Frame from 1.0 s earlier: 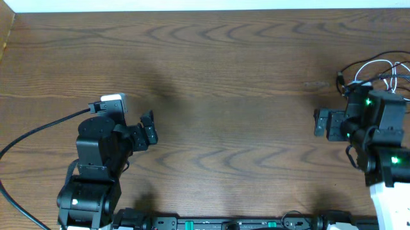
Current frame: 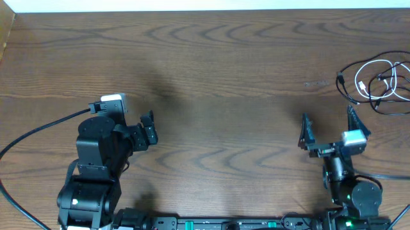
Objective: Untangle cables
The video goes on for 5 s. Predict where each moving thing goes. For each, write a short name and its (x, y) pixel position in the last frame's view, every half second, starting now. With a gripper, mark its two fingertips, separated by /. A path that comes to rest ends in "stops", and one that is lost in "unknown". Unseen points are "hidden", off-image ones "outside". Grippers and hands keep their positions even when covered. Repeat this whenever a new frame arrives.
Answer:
robot's left gripper: (116, 114)/(151, 112) (116, 114)/(151, 112) (116, 114)/(151, 112) (116, 114)/(151, 112) (116, 114)/(151, 112) (116, 114)/(151, 112) (116, 114)/(151, 112) (116, 119)/(150, 116) (115, 125)/(147, 122) (110, 122)/(144, 121) (118, 127)/(151, 128)
robot's right gripper: (304, 114)/(345, 107) (301, 124)/(339, 118) (299, 131)/(336, 126) stops

